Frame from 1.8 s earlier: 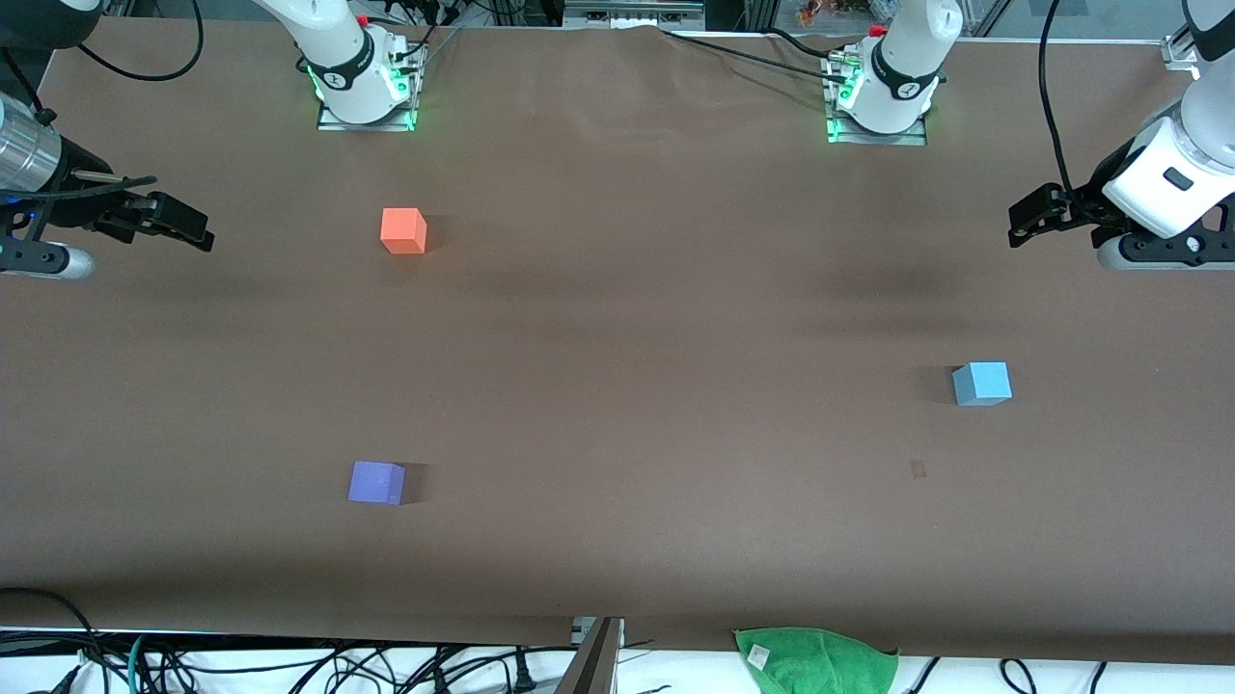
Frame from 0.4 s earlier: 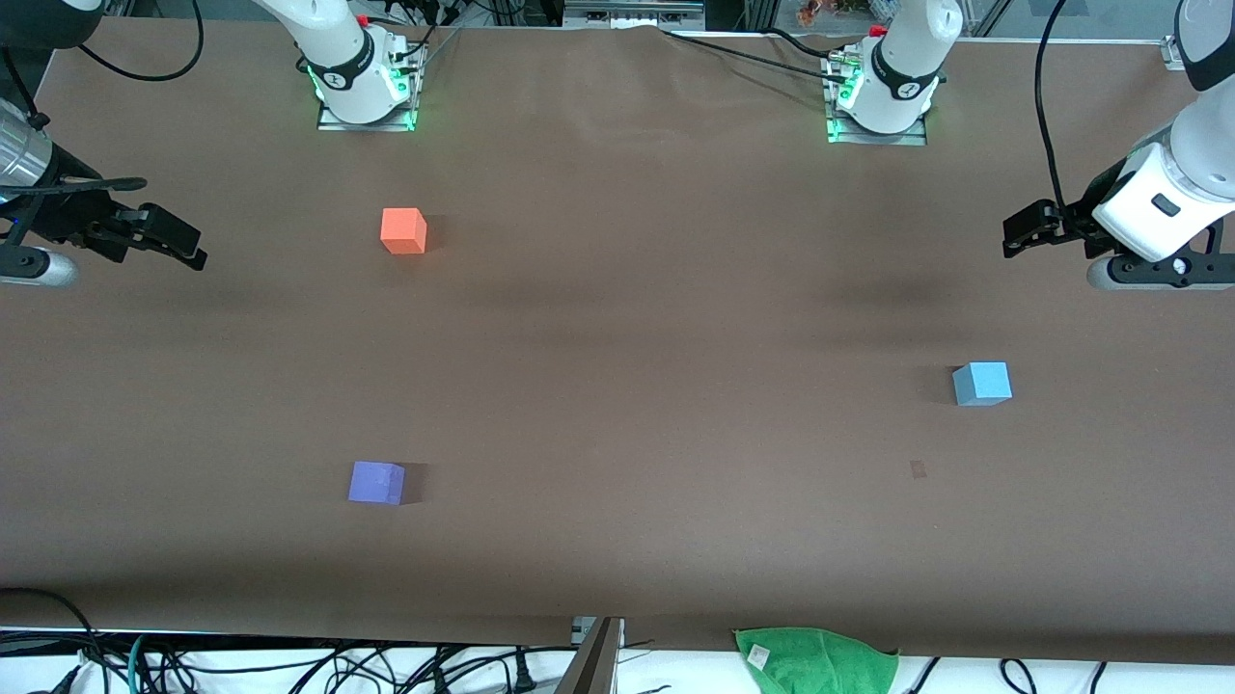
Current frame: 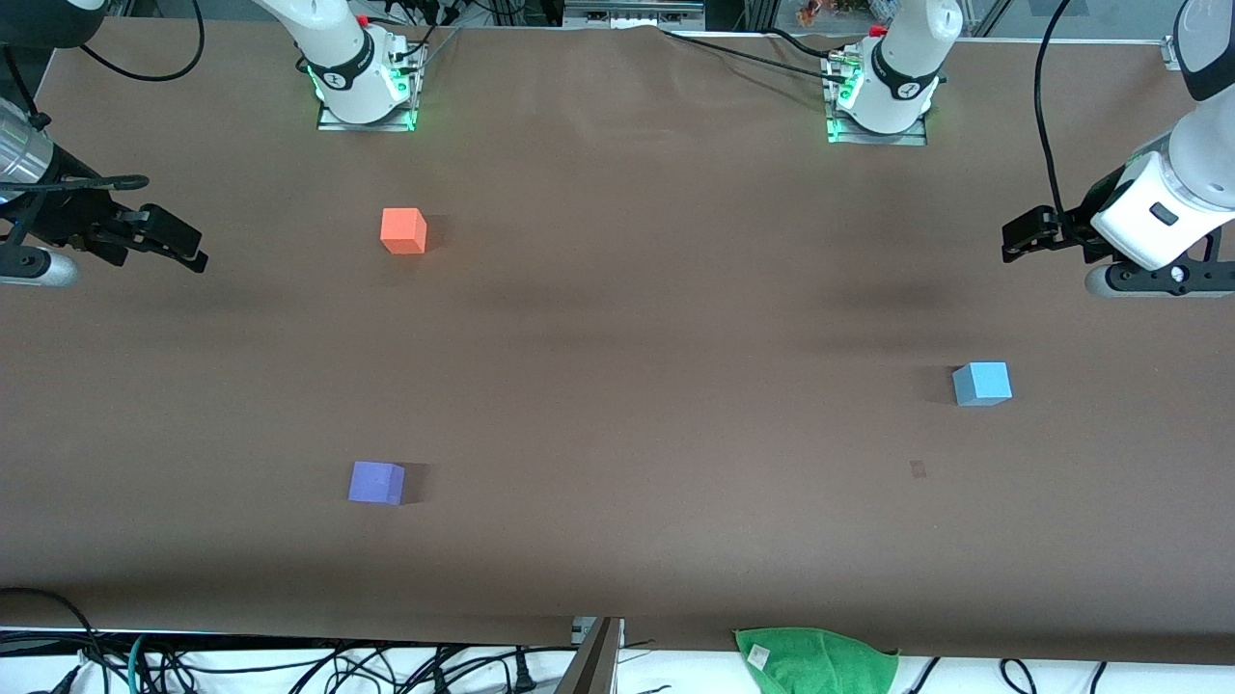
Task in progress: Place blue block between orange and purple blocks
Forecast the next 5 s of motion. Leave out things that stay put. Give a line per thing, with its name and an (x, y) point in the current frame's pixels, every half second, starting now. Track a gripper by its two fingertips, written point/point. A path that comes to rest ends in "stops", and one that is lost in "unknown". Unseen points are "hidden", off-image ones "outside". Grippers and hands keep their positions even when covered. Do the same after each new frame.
light blue block: (982, 384) (982, 384) (982, 384) (982, 384) (982, 384) (982, 384) (977, 384) (919, 355) hidden hidden hidden
robot's left gripper: (1008, 253)/(1082, 253) (1008, 253)/(1082, 253) (1006, 269)/(1079, 269) (1016, 358)/(1078, 356) (983, 392)/(1036, 390) (962, 388)/(1011, 387) (960, 387)/(990, 387) (912, 354)/(944, 359) (726, 305)/(760, 309) (622, 325)/(651, 326) (608, 328)/(659, 330)
robot's right gripper: (127, 259)/(200, 265) (126, 259)/(199, 265) (145, 259)/(218, 262) (144, 259)/(218, 262) (144, 259)/(218, 262) (144, 259)/(218, 262) (144, 259)/(217, 262) (143, 260)/(217, 263) (143, 261)/(216, 264) (139, 268)/(214, 271) (160, 290)/(231, 294)

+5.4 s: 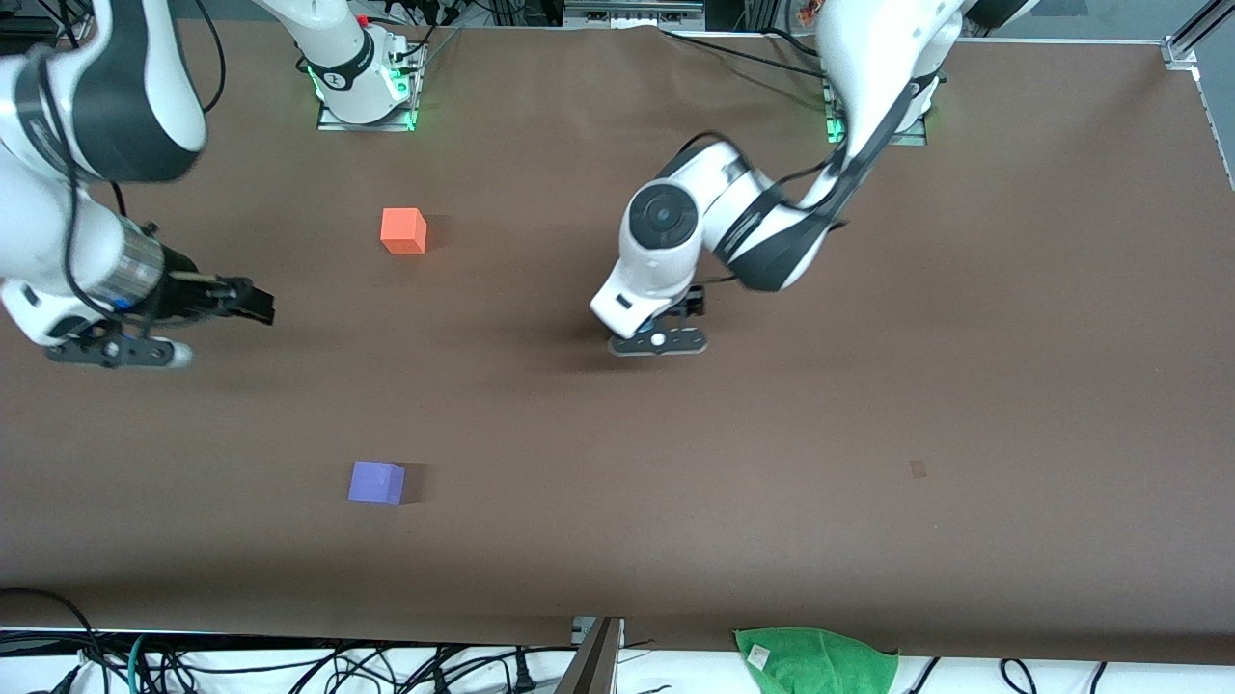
light blue block: hidden hidden hidden (637, 328) (637, 328) (637, 328) (609, 338) (508, 362) (397, 361) (390, 350) (394, 343)
robot's left gripper: (623, 317)/(678, 315) (859, 310)/(924, 282) (1007, 297)/(1082, 287) (999, 266)/(1073, 261) (1004, 240)/(1078, 236) (999, 237)/(1074, 233) (989, 231)/(1064, 229) (977, 224)/(1052, 223) stops
robot's right gripper: (199, 313)/(266, 316) (352, 340)/(412, 347) (548, 333)/(599, 354) (604, 317)/(649, 342) (617, 316)/(663, 334) (619, 323)/(655, 335) (613, 333)/(641, 340) (486, 367)/(519, 369) (368, 358)/(400, 360) (374, 348)/(403, 352) (373, 342)/(408, 346)

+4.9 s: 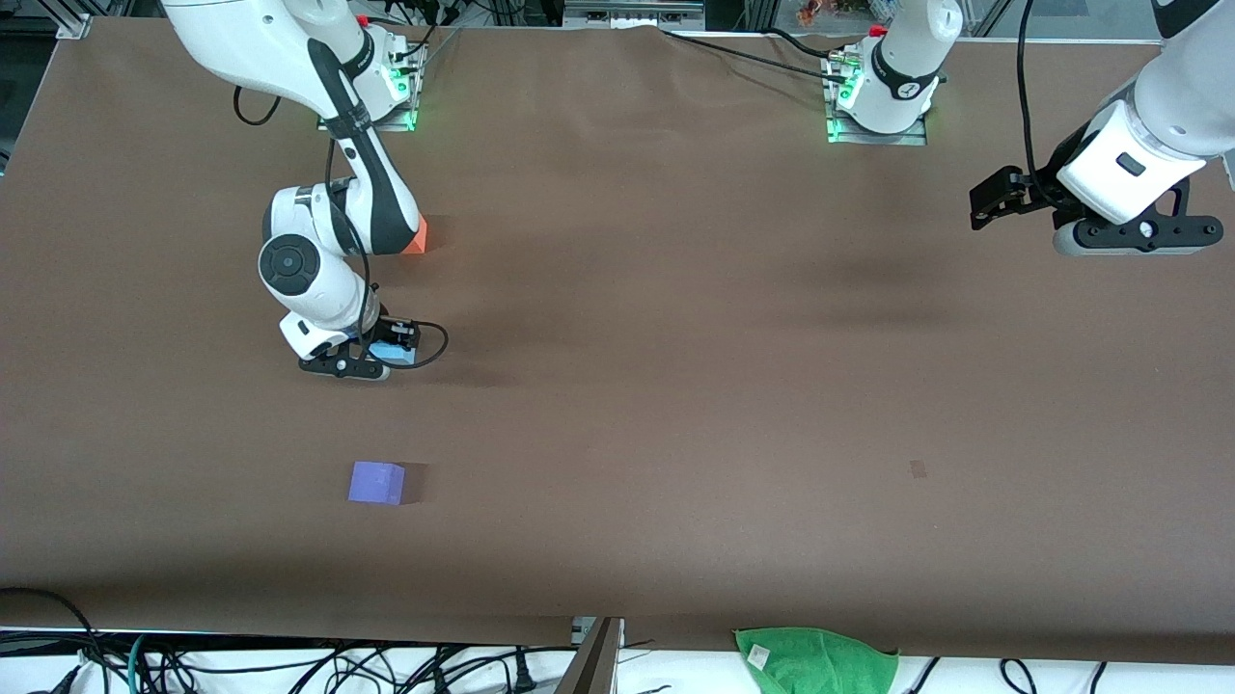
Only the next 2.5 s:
robot's right gripper: (375, 342)/(405, 346) (366, 346)/(415, 351) (339, 331)/(398, 336) (264, 272)/(329, 274) (231, 265)/(297, 267) (181, 253)/(252, 249)

